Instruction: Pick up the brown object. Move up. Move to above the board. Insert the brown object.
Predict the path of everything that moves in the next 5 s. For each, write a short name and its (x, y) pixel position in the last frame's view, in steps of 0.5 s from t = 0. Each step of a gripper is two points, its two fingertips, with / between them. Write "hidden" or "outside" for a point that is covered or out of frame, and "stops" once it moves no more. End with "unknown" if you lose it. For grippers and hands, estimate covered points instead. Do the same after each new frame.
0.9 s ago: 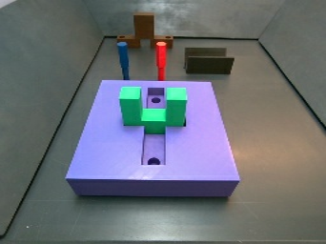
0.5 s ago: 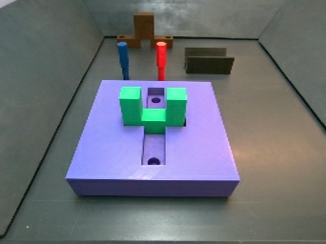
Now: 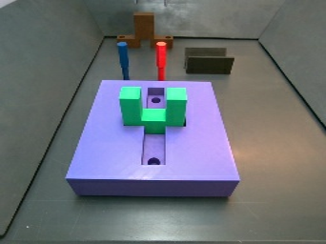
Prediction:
brown T-shaped block: (145, 32) (145, 32) (145, 32) (145, 32) (144, 30) (144, 29) (144, 29) (144, 23) hidden hidden hidden
gripper: (165, 4)/(136, 2) (162, 13)/(135, 10) (157, 17)/(130, 14) (156, 24)/(130, 21) (149, 23)/(138, 22) (149, 22)/(137, 21) (150, 22)/(139, 21) (149, 22)/(137, 21) outside outside outside

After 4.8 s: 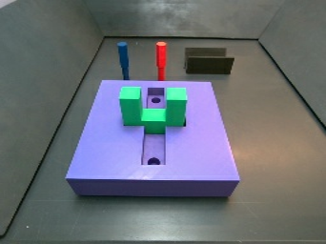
brown T-shaped block: hidden hidden hidden (214, 0) (162, 1) (162, 6) (159, 24) (158, 39) (156, 53) (153, 66) (151, 78)
gripper: outside outside outside outside outside outside outside (159, 16)/(147, 7) (155, 25)/(152, 16) (154, 42)/(156, 30) (150, 52)/(152, 39)

